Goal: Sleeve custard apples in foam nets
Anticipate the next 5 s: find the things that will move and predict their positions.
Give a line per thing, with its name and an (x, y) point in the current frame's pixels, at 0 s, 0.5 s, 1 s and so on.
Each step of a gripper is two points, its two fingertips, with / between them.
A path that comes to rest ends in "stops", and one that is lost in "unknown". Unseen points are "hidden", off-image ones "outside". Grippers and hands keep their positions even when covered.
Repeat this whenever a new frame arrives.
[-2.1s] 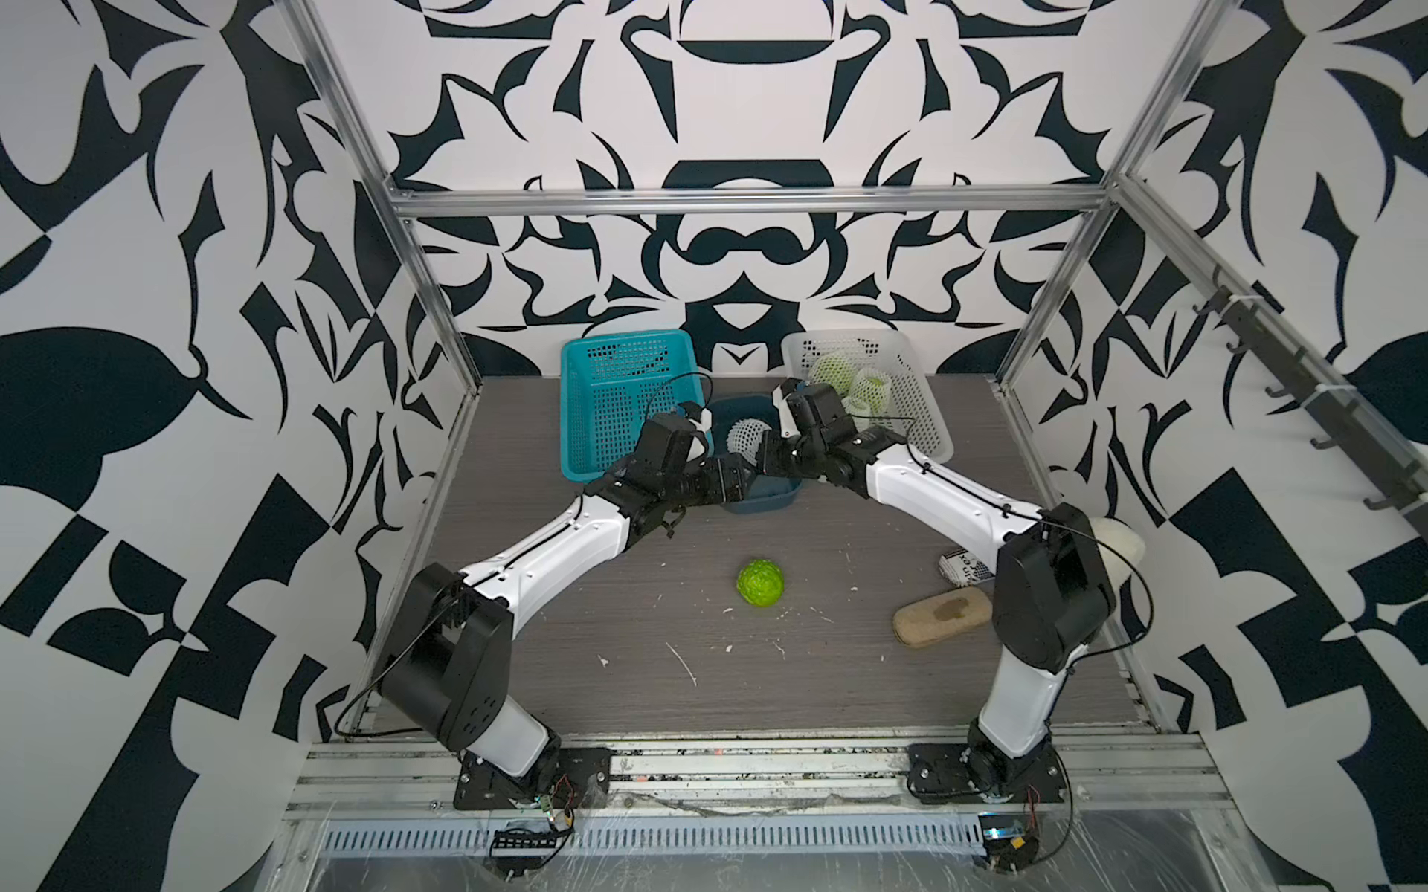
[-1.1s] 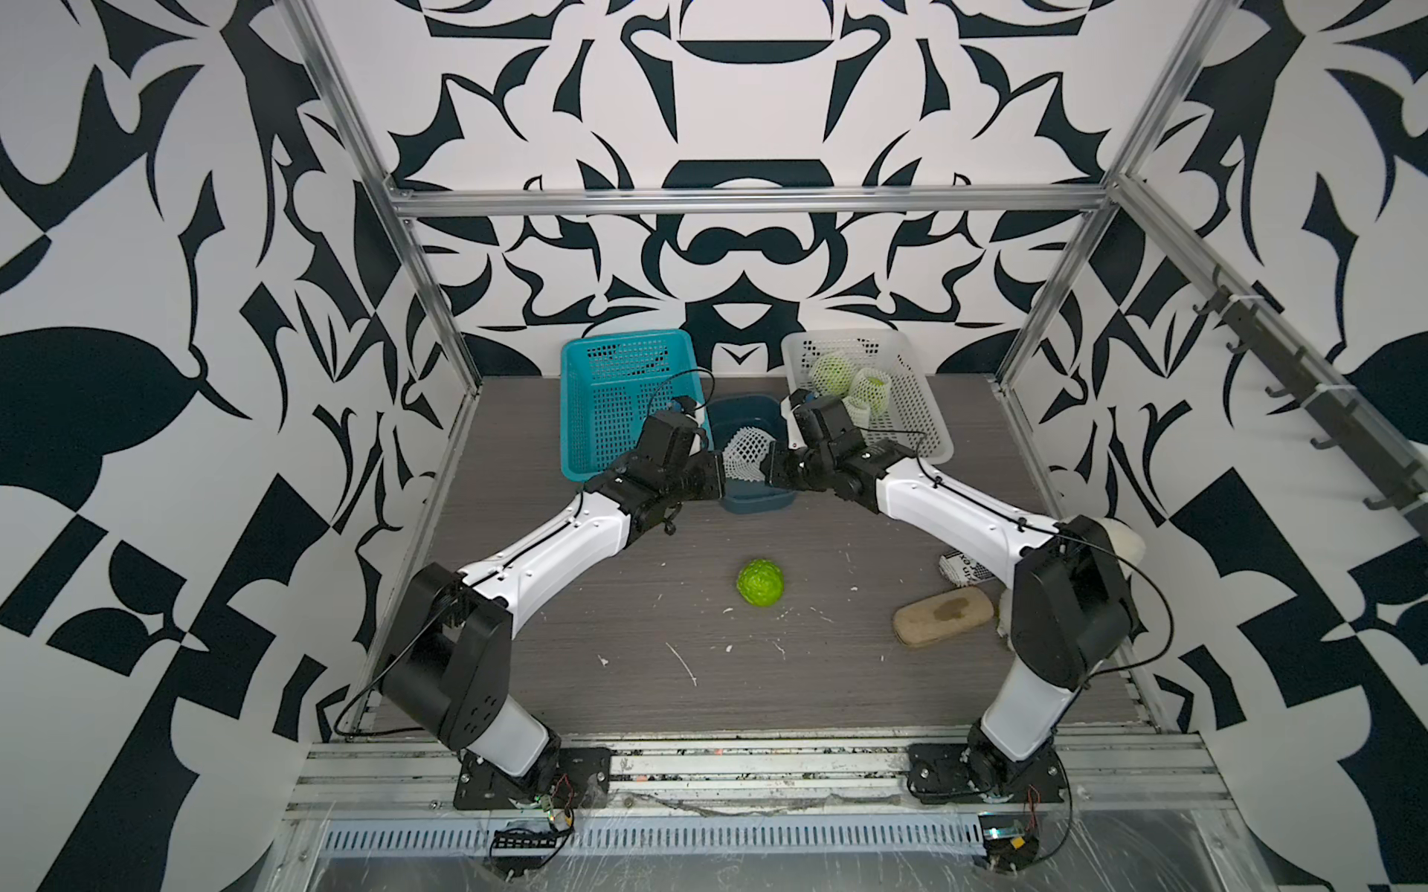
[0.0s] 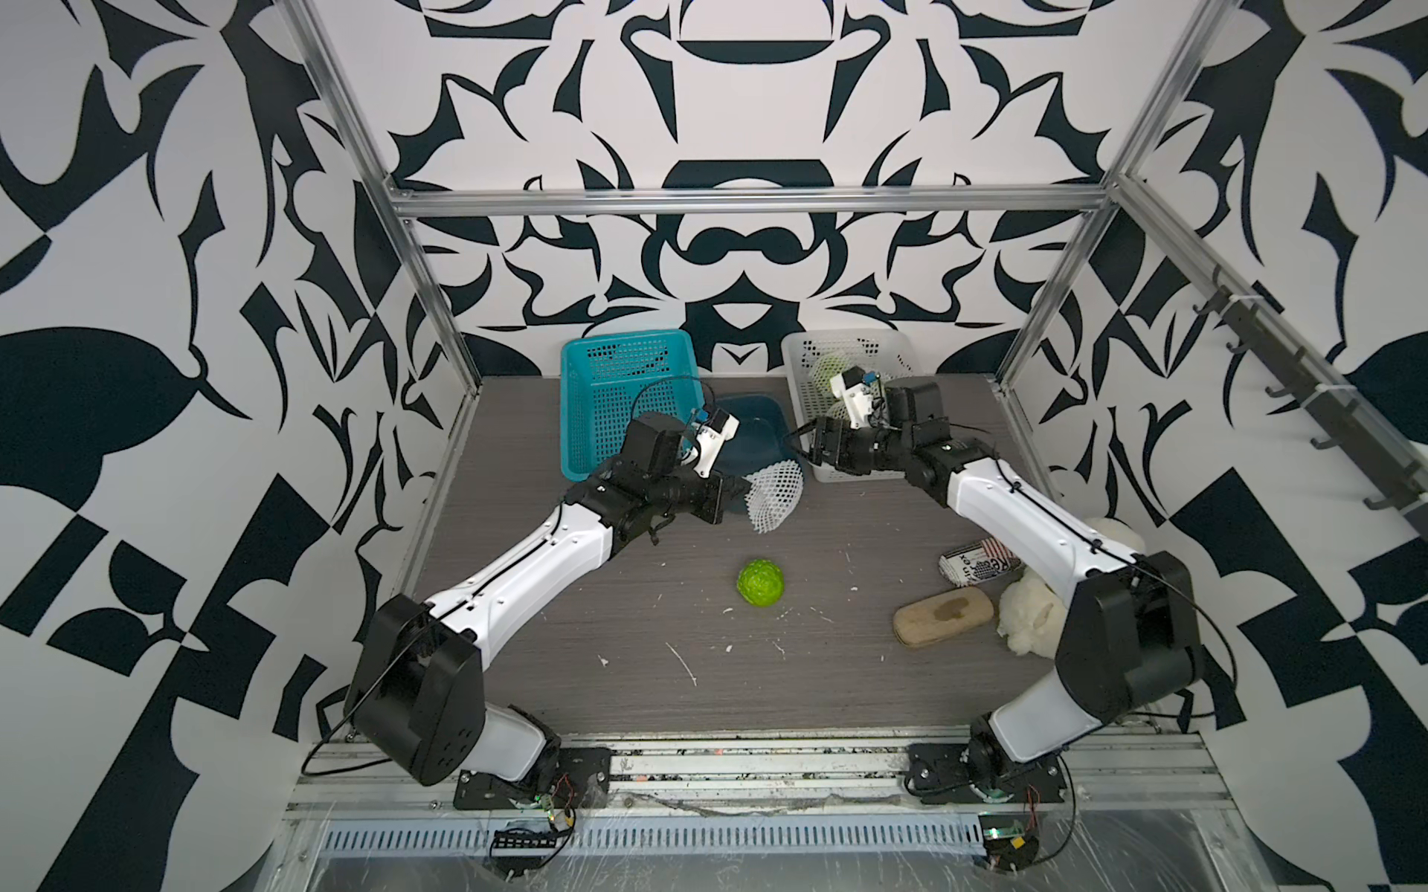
white foam net: (772, 495) (770, 493) (770, 493) (783, 504) (777, 528) (775, 553) (773, 556) (767, 557) (762, 559) (758, 565) (755, 570)
left gripper: (747, 484)/(747, 491) (745, 482)/(745, 488) (739, 484)/(738, 492) (716, 504)/(712, 521) (702, 524)/(697, 542) (694, 537)/(689, 555) stops
right gripper: (794, 433)/(799, 455) (787, 446)/(793, 462) (782, 460)/(788, 471) (787, 474)/(790, 482) (778, 508)/(781, 518) (774, 542)/(780, 557) (768, 543)/(774, 557) (758, 540)/(763, 553) (749, 542)/(754, 553) (751, 548)/(757, 564) (748, 554)/(755, 575)

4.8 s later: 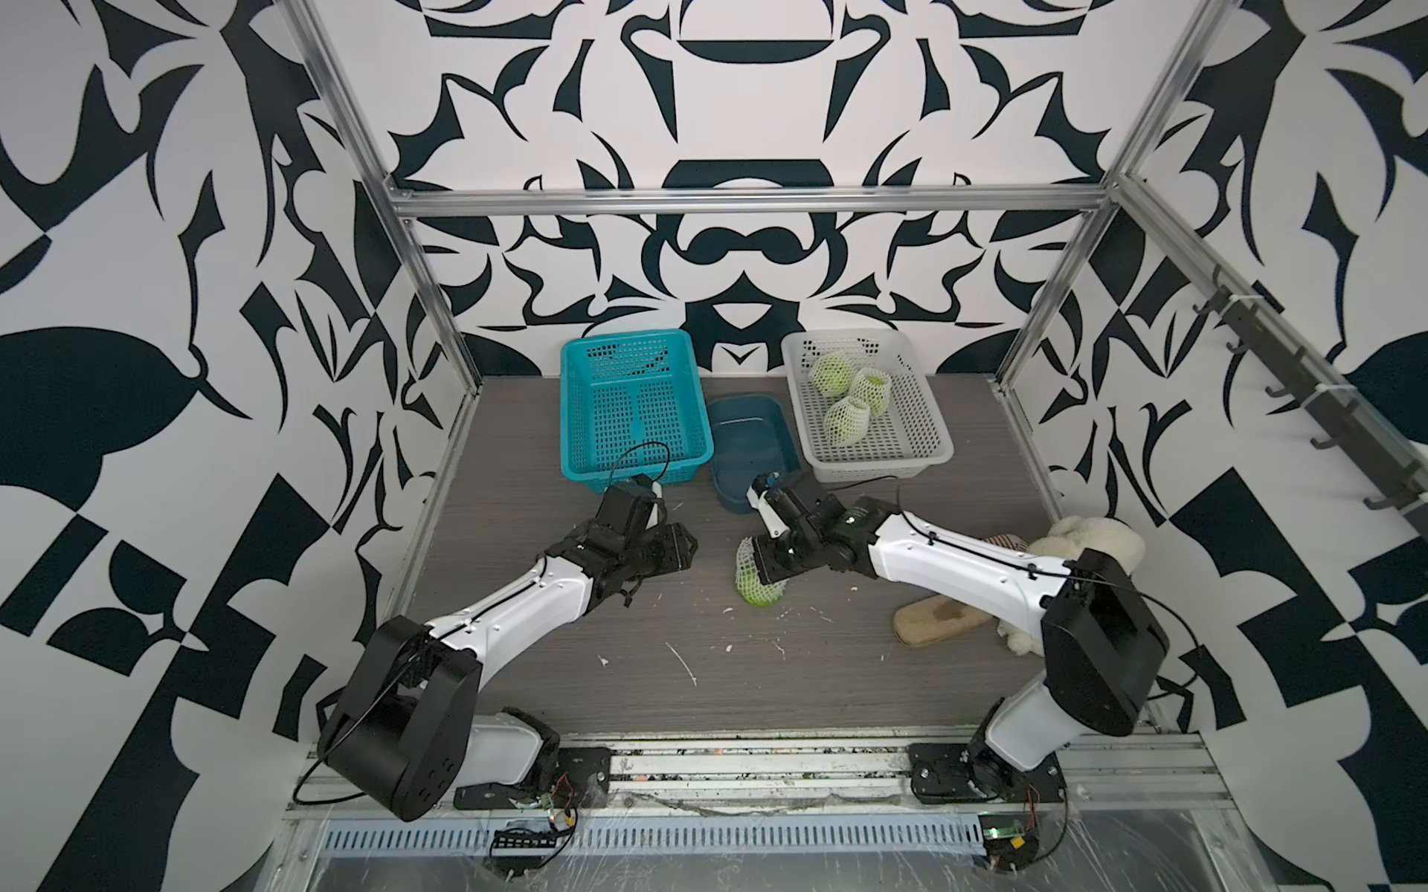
left gripper: (698, 537)/(694, 555) (698, 537)/(694, 555) (721, 535)/(716, 553) (740, 547)/(738, 561) (743, 552)/(741, 566) (734, 546)/(731, 561) (721, 536)/(717, 555) (708, 526)/(703, 548) stops
right gripper: (754, 553)/(761, 573) (739, 555)/(747, 578) (743, 564)/(752, 586) (745, 566)/(756, 590) (749, 559)/(762, 582) (748, 563)/(761, 588) (746, 571)/(759, 600) (743, 578)/(757, 611) (735, 570)/(746, 603) stops

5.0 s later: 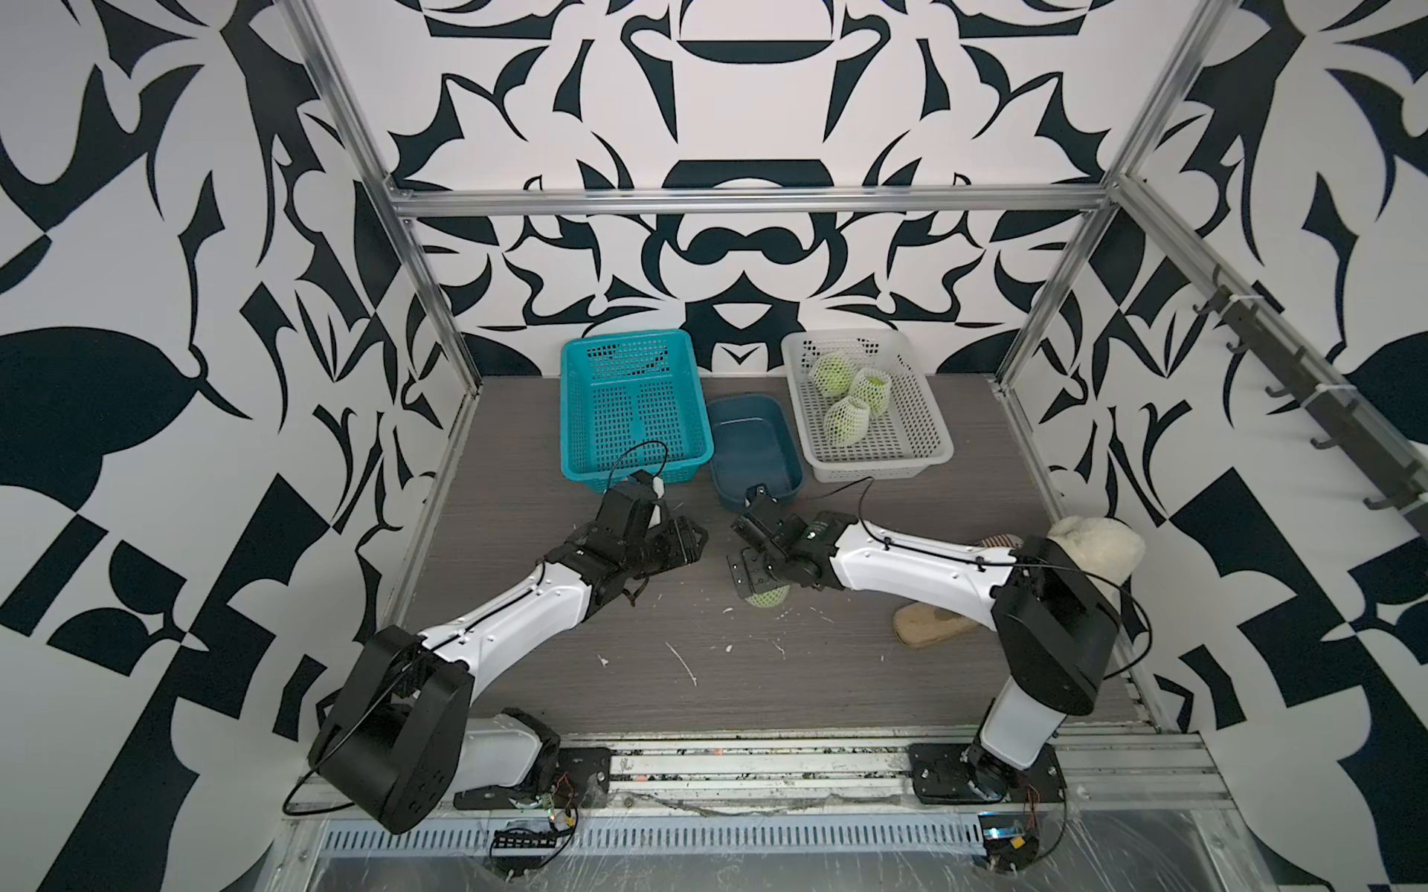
left gripper: (705, 529)/(701, 551) (707, 529)/(702, 551) (709, 529)/(704, 551) (716, 550)/(712, 567) (730, 568)/(727, 580) (738, 572)/(735, 583) (739, 571)/(736, 582) (738, 567)/(736, 579) (737, 570)/(734, 581) (736, 573)/(734, 582) (723, 571)/(721, 582)
right gripper: (730, 562)/(741, 595) (728, 568)/(739, 602) (723, 567)/(736, 602) (774, 553)/(781, 585) (799, 557)/(803, 586) (788, 567)/(791, 595) (789, 567)/(792, 595) (794, 566)/(798, 594) (785, 570)/(787, 597) (789, 571)/(795, 600) (768, 580)/(788, 613)

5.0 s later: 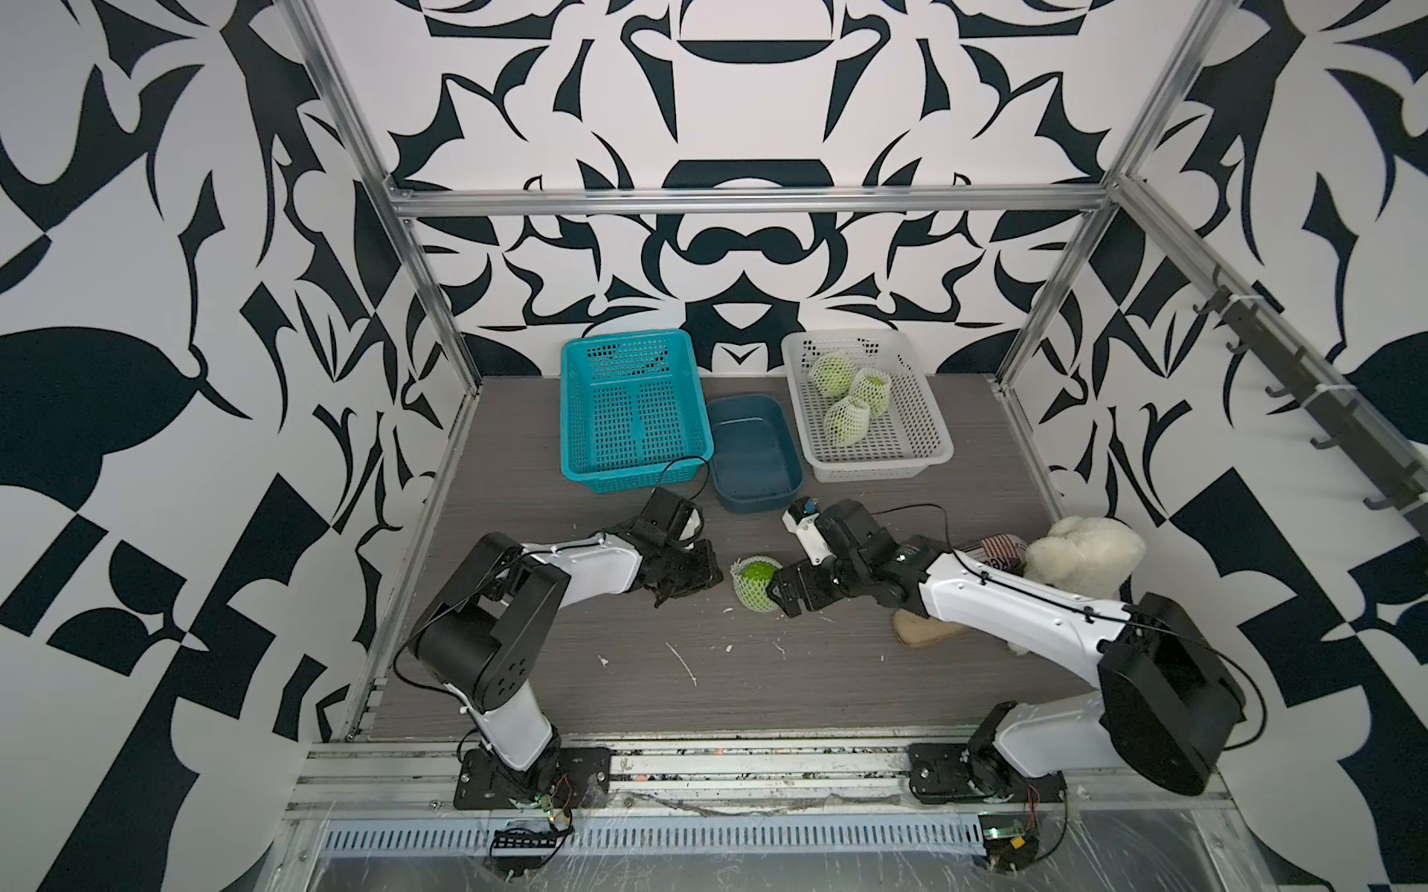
green custard apple: (759, 584) (759, 584) (759, 584) (759, 584) (759, 584) (760, 582) (767, 557) (772, 490) (772, 442) (772, 401) (772, 377)
white foam net: (759, 584) (759, 584) (759, 584) (759, 584) (759, 584) (760, 582) (767, 557) (772, 490) (772, 442) (770, 404) (770, 379)
left gripper: (723, 571)/(721, 582) (730, 566)/(727, 578) (732, 566)/(729, 578) (732, 566)/(730, 578) (731, 566)/(729, 578) (729, 564)/(726, 576) (722, 548)/(717, 562) (708, 518)/(704, 536) (712, 508)/(707, 529) stops
right gripper: (768, 580)/(788, 613) (747, 582)/(772, 618) (739, 586)/(764, 620) (735, 592)/(759, 626) (740, 587)/(763, 622) (741, 586)/(764, 618) (751, 557)/(769, 586) (754, 486)/(769, 510) (754, 439)/(774, 459) (756, 397)/(774, 419) (759, 372)/(776, 395)

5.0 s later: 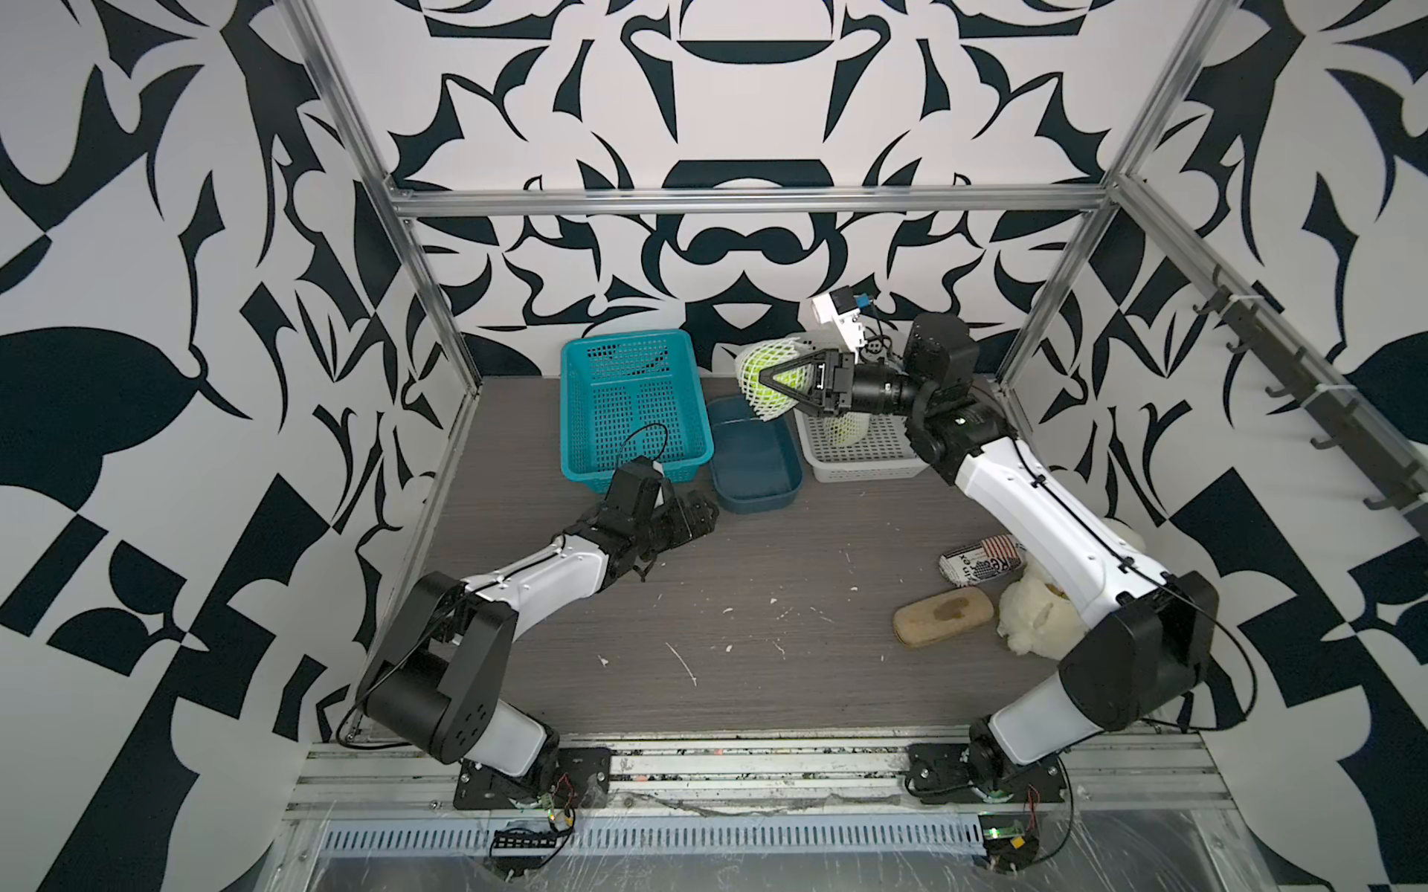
green custard apple: (772, 377) (772, 370) (772, 372) (797, 377) (872, 410) (884, 423) (888, 431) stops
white foam net: (770, 379) (770, 372) (770, 375) (797, 377) (872, 410) (884, 423) (888, 431) stops
left gripper: (716, 504)/(712, 526) (716, 504)/(712, 526) (716, 504)/(712, 526) (716, 504)/(712, 526) (716, 506)/(712, 529) (714, 509)/(709, 531) (712, 510)/(707, 533) (713, 508)/(709, 531) (714, 506)/(710, 529) (706, 500)/(702, 524) (639, 477)/(644, 507)
right gripper: (759, 372)/(776, 395) (761, 366)/(779, 388) (759, 368)/(776, 390) (776, 372)/(797, 397) (859, 404)/(864, 426) (867, 409)/(869, 434) (861, 417)/(864, 443) (861, 413)/(864, 441) (861, 410)/(864, 439) (872, 402)/(873, 433) (892, 454)/(892, 487)

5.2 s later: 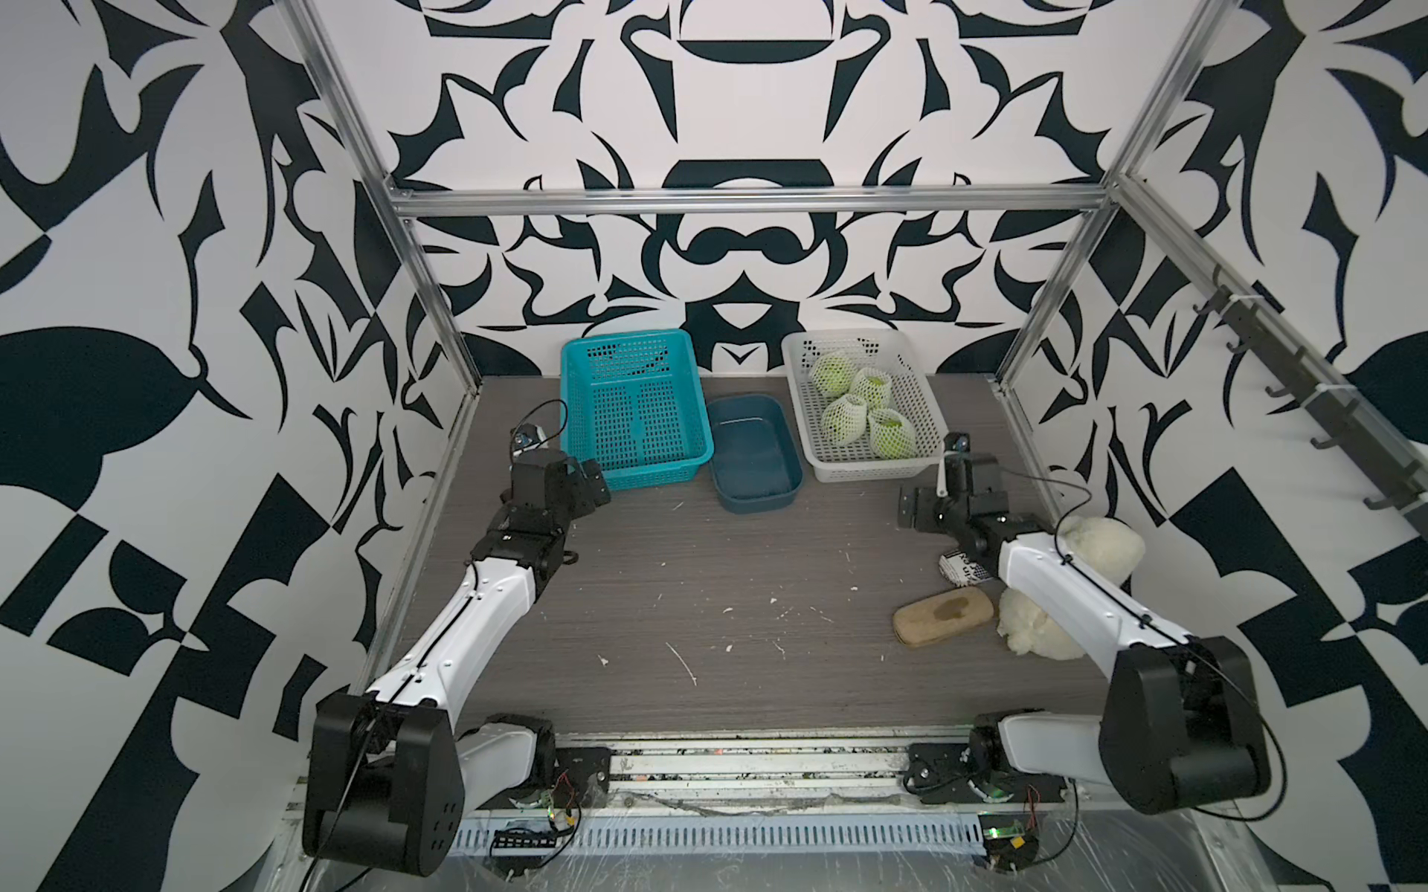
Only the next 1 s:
left gripper: (596, 464)/(607, 497) (563, 492)/(574, 526) (560, 500)/(572, 533)
right gripper: (901, 491)/(901, 524) (894, 532)/(897, 566) (892, 523)/(892, 558)

